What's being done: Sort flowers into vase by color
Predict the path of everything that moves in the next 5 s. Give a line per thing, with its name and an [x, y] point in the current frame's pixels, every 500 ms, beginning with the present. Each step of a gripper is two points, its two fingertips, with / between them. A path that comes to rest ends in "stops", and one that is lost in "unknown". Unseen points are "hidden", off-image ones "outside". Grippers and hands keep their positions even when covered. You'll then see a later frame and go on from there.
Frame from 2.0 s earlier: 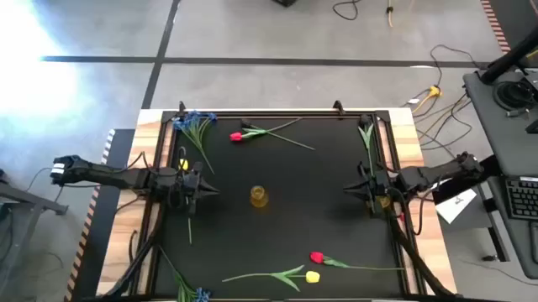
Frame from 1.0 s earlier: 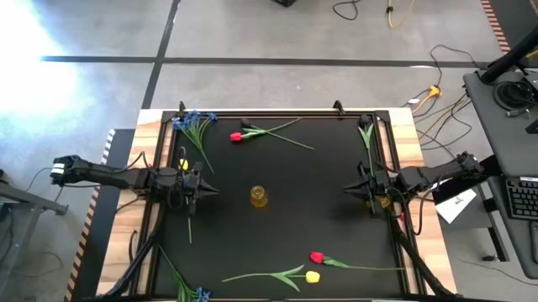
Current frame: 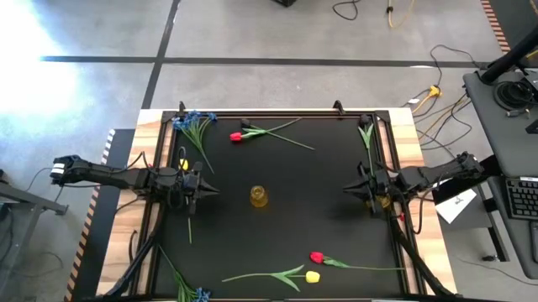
red tulip: [261, 130] [261, 130] [261, 130] [261, 130] [262, 130] [264, 127] [267, 127] [272, 135] [278, 144] [280, 150] [277, 150]
black tulip with bare stem: [276, 135] [276, 135] [276, 135] [276, 135] [276, 135] [277, 135] [279, 136] [284, 144] [288, 153] [291, 157] [291, 156]
left gripper: [219, 191]/[219, 193] [219, 191]/[219, 193] [219, 191]/[219, 193] [216, 179]/[216, 181] [212, 165]/[211, 171] [206, 148]/[201, 164] [203, 134]/[194, 160] [208, 135]/[199, 162] [214, 136]/[204, 164] [215, 136]/[204, 164] [212, 136]/[196, 164]
right gripper: [342, 189]/[342, 190] [340, 176]/[340, 179] [314, 167]/[317, 184] [282, 146]/[285, 163] [257, 128]/[259, 144] [260, 125]/[261, 134] [263, 125]/[263, 129] [267, 134]/[268, 138] [272, 143]/[272, 148] [273, 149]/[274, 154] [270, 147]/[270, 151]

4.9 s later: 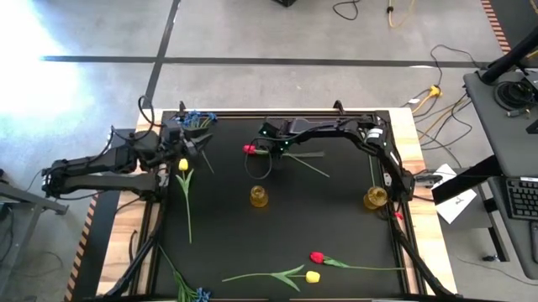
red tulip: [279, 153] [271, 138] [260, 149] [255, 153] [250, 170] [235, 179] [230, 180] stops
red tulip: [350, 264] [350, 264] [350, 264] [350, 264] [350, 264] [350, 264] [350, 264] [350, 264] [336, 248] [291, 176] [258, 155]
left gripper: [213, 135]/[198, 163] [212, 139]/[192, 169] [226, 168]/[225, 179] [214, 196]/[202, 210] [208, 205]/[191, 218] [207, 206]/[189, 220] [197, 219]/[179, 229] [195, 234]/[178, 241] [194, 238]/[177, 245] [184, 242]/[167, 247] [171, 249]/[156, 253]
right gripper: [272, 151]/[272, 154] [263, 133]/[262, 137] [259, 149]/[259, 153] [254, 151]/[254, 155] [248, 167]/[248, 171] [283, 173]/[284, 193] [319, 229]/[320, 252] [330, 255]/[329, 267] [316, 244]/[315, 249] [283, 171]/[283, 175] [256, 148]/[256, 153]

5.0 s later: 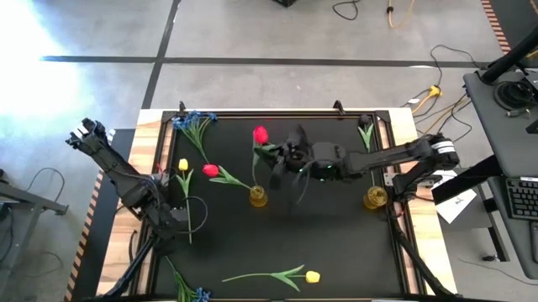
red tulip: [258, 155] [253, 165] [257, 174] [242, 176] [230, 176] stops
blue flower bunch: [185, 284] [185, 284] [185, 284] [185, 284] [185, 284] [185, 284] [185, 284] [185, 284] [187, 284] [200, 276] [250, 240]
left gripper: [171, 249]/[156, 253] [168, 251]/[152, 254] [168, 246]/[151, 248] [168, 244]/[151, 246] [168, 244]/[151, 247] [167, 272]/[149, 275] [181, 277]/[160, 288] [183, 274]/[168, 285] [180, 274]/[176, 279] [187, 265]/[183, 269] [232, 243]/[230, 248]
right gripper: [256, 148]/[256, 153] [252, 159]/[252, 163] [259, 152]/[255, 172] [282, 163]/[281, 188] [303, 178]/[304, 206] [315, 204]/[313, 231] [327, 221]/[324, 248] [324, 229]/[322, 256] [325, 234]/[323, 261] stops

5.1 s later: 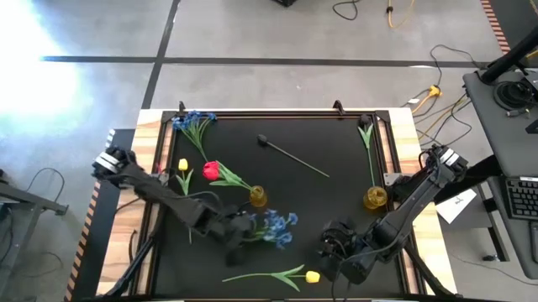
blue flower bunch: [260, 233] [274, 236] stops
yellow tulip: [277, 277] [277, 277] [277, 277] [277, 277] [277, 277] [277, 277] [277, 277] [277, 276] [280, 275] [286, 273] [293, 270]
left gripper: [241, 239]/[240, 243] [256, 242]/[254, 246] [236, 240]/[231, 259] [201, 263]/[185, 279] [191, 264]/[174, 280] stops
right gripper: [326, 235]/[323, 262] [310, 250]/[310, 276] [293, 256]/[297, 279] [283, 222]/[288, 249] [277, 226]/[282, 253] [301, 256]/[305, 280] [289, 264]/[293, 283] [293, 262]/[299, 280] [306, 255]/[315, 273] [309, 255]/[316, 272] [311, 256]/[317, 271]

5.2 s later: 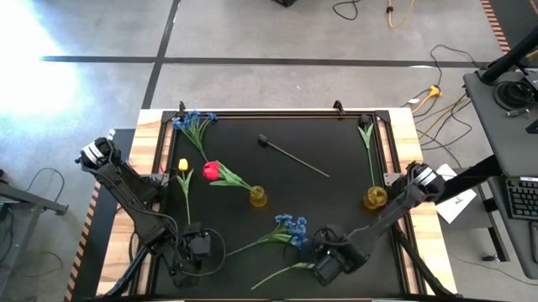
yellow tulip: [296, 268] [296, 270] [297, 271] [300, 273] [302, 273] [304, 256] [312, 208] [285, 161] [258, 157] [253, 162] [253, 166]
left gripper: [191, 264]/[174, 280] [191, 264]/[174, 280] [192, 264]/[175, 280] [192, 264]/[175, 280] [192, 264]/[175, 280] [191, 264]/[174, 280] [186, 263]/[169, 278] [184, 260]/[166, 274] [189, 257]/[172, 271] [188, 243]/[171, 257] [184, 224]/[166, 234]
right gripper: [312, 256]/[318, 271] [308, 257]/[314, 271] [306, 258]/[312, 272] [310, 262]/[314, 270] [312, 263]/[315, 267] [310, 246]/[314, 249] [313, 199]/[315, 202] [285, 153]/[285, 157] [255, 146]/[255, 150] [251, 150]/[251, 155] [254, 156]/[253, 162]

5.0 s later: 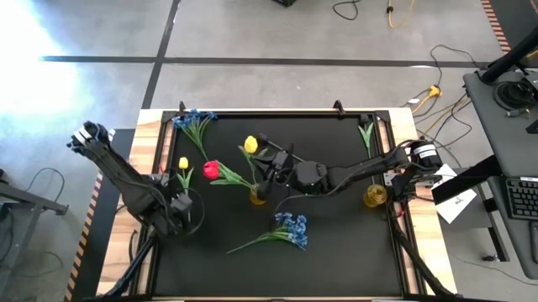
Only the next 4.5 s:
yellow tulip: [253, 166] [245, 165] [240, 162] stops
yellow tulip: [186, 195] [186, 195] [186, 195] [184, 196] [188, 203] [195, 219] [205, 234] [219, 232] [235, 223] [250, 215]
left gripper: [184, 224]/[166, 234] [190, 208]/[172, 218] [203, 186]/[184, 196] [192, 186]/[181, 190] [191, 191]/[187, 193] [198, 210]/[194, 212] [208, 230]/[206, 234] [224, 224]/[224, 228] [237, 216]/[236, 220] [250, 209]/[249, 212]
right gripper: [254, 156]/[253, 162] [259, 162]/[255, 178] [278, 169]/[271, 185] [302, 183]/[292, 197] [311, 187]/[301, 202] [313, 192]/[307, 210] [304, 218]/[300, 237] [287, 233]/[281, 249] [282, 219]/[274, 233] [276, 205]/[266, 216]

